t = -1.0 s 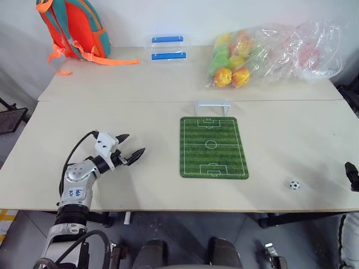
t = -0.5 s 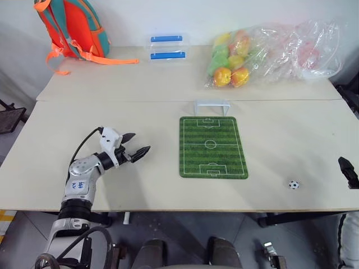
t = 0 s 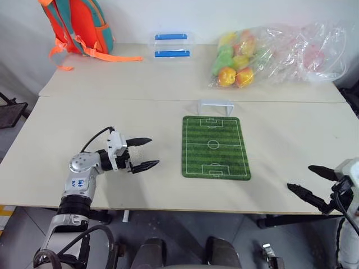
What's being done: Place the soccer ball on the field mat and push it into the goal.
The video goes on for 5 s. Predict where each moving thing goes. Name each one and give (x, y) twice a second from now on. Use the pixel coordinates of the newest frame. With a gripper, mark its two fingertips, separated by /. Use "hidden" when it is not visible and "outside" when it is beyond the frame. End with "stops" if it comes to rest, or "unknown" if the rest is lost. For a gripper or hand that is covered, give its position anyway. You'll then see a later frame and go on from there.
small black and white soccer ball: hidden (298, 188) (297, 189) hidden (226, 163) (215, 166) (210, 166) stops
left gripper: (152, 140)/(160, 161) (145, 146)/(153, 168) (145, 145)/(152, 167) (149, 145)/(154, 168) (157, 152)/(159, 177) (151, 152)/(155, 178) (148, 147)/(154, 174) (147, 146)/(153, 171) (148, 146)/(154, 171) (149, 142)/(155, 166) (149, 143)/(155, 168)
right gripper: (308, 167)/(287, 184) (299, 183)/(281, 198) (291, 181)/(279, 189) (270, 173)/(266, 180) (218, 159)/(217, 168) (208, 163)/(208, 171) (203, 162)/(204, 170) (202, 160)/(204, 177) (199, 145)/(200, 163) (206, 167)/(206, 172) (201, 172)/(201, 175)

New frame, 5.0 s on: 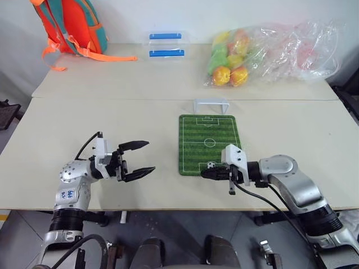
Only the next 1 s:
small black and white soccer ball: (211, 166) (210, 131) (213, 104)
left gripper: (149, 143)/(155, 168) (149, 136)/(156, 161) (151, 137)/(159, 160)
right gripper: (201, 172)/(201, 175) (213, 115)/(213, 118) (241, 131)/(241, 133)

